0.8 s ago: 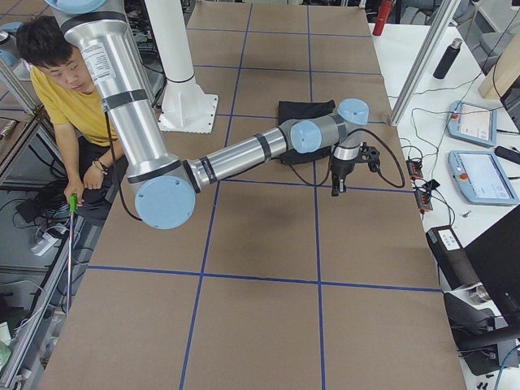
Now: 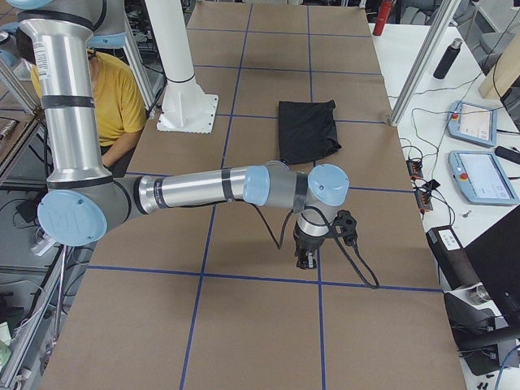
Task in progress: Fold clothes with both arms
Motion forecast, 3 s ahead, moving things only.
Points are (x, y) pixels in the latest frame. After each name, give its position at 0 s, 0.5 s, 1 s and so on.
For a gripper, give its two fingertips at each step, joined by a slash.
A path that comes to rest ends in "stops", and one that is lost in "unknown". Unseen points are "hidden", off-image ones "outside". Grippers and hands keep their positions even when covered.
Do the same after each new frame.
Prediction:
robot's right gripper: (299, 256)/(300, 265) (287, 248)/(290, 275) (287, 247)/(291, 276) (290, 238)/(295, 267) (286, 230)/(293, 258) (284, 228)/(292, 255) (284, 221)/(292, 248)

